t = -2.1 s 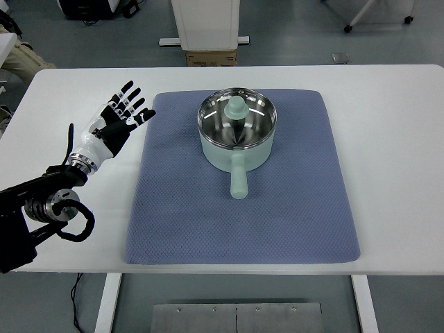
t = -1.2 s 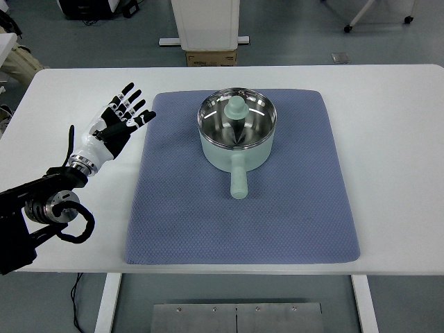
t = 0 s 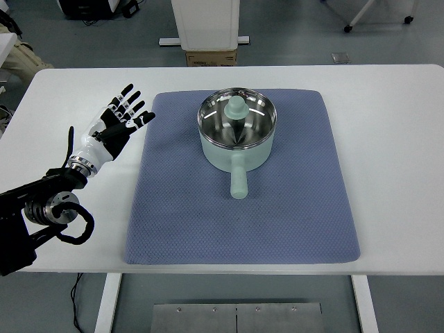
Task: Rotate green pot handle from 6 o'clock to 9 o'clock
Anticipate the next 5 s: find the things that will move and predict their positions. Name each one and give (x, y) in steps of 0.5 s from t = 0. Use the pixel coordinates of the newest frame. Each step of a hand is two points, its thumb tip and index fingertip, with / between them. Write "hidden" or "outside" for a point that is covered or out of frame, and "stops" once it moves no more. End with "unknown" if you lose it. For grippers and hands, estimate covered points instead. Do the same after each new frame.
black and white robot hand: (154, 115)/(132, 85) (153, 119)/(131, 89) (144, 108)/(121, 73) (136, 95)/(114, 54) (142, 82)/(131, 20) (192, 99)/(202, 2) (239, 156)/(290, 55) (250, 212)/(333, 140) (255, 215)/(339, 140) (266, 195)/(339, 108) (268, 194)/(338, 118)

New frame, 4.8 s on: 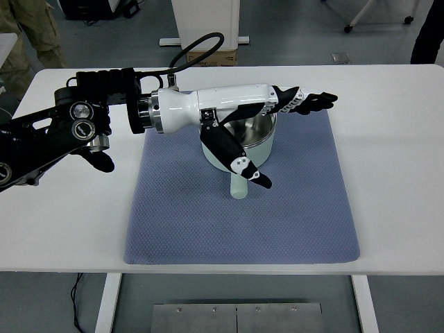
green pot with lid: (237, 134) (237, 134) (237, 134) (237, 134) (237, 134) (237, 134) (237, 134) (236, 134) (234, 134) (231, 133) (228, 132)
black and white robot hand: (271, 186)/(337, 98) (263, 209)/(341, 154) (240, 222)/(319, 200) (224, 221)/(302, 208) (208, 220)/(284, 216) (191, 219)/(267, 223) (181, 214)/(253, 223) (178, 212)/(248, 222) (169, 203)/(239, 216) (148, 203)/(215, 217) (133, 193)/(199, 209)

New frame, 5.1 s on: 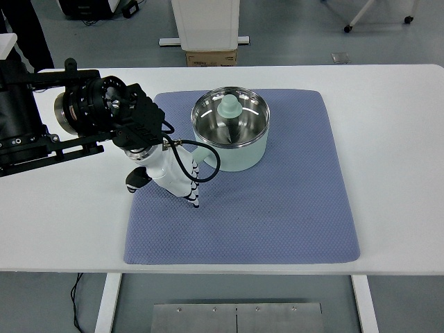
green pot with lid: (227, 132) (225, 131) (224, 130) (222, 128) (220, 125) stops
black and white robot hand: (131, 191)/(197, 207) (123, 190)/(188, 205) (117, 186)/(181, 199) (109, 179)/(174, 187) (99, 164)/(163, 167) (94, 158)/(158, 160) (102, 164)/(167, 170) (140, 179)/(211, 187) (201, 182)/(277, 149) (212, 122)/(256, 50) (167, 89)/(178, 24)

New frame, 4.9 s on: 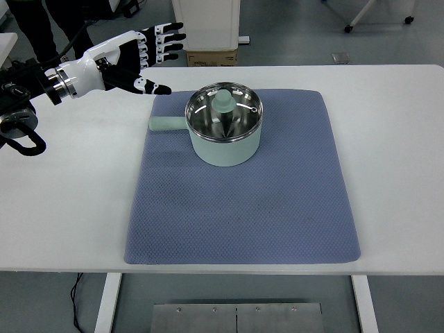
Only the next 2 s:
black and white robot hand: (170, 91)/(182, 25) (152, 75)/(147, 19) (148, 88)/(136, 38) (159, 86)/(142, 43) (171, 82)/(151, 44)

